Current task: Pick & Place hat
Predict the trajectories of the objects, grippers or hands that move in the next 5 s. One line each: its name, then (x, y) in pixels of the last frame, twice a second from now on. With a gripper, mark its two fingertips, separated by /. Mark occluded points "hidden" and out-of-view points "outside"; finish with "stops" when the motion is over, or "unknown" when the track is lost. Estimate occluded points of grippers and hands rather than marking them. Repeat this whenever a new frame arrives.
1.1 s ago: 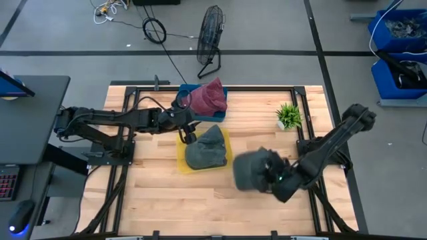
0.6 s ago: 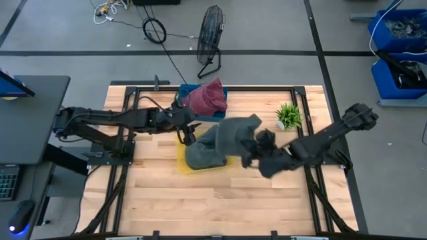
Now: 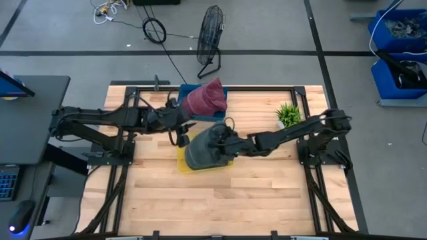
robot's left gripper: (194, 118)/(195, 123) (192, 140)/(193, 145) (192, 148)/(193, 153) (193, 151)/(194, 156) (190, 152)/(190, 155) (191, 150)/(191, 152) (170, 130)/(171, 134) (156, 130)/(156, 133) (153, 130)/(153, 134) (163, 136)/(163, 139) (164, 136)/(164, 139)
robot's right gripper: (210, 145)/(210, 145) (200, 146)/(201, 146) (200, 147)/(201, 146) (208, 141)/(209, 140) (214, 153)/(214, 153) (223, 153)/(223, 153) (246, 131)/(246, 130) (261, 135)/(261, 135) (274, 135)/(274, 134) (274, 137)/(274, 136) (272, 138)/(272, 138)

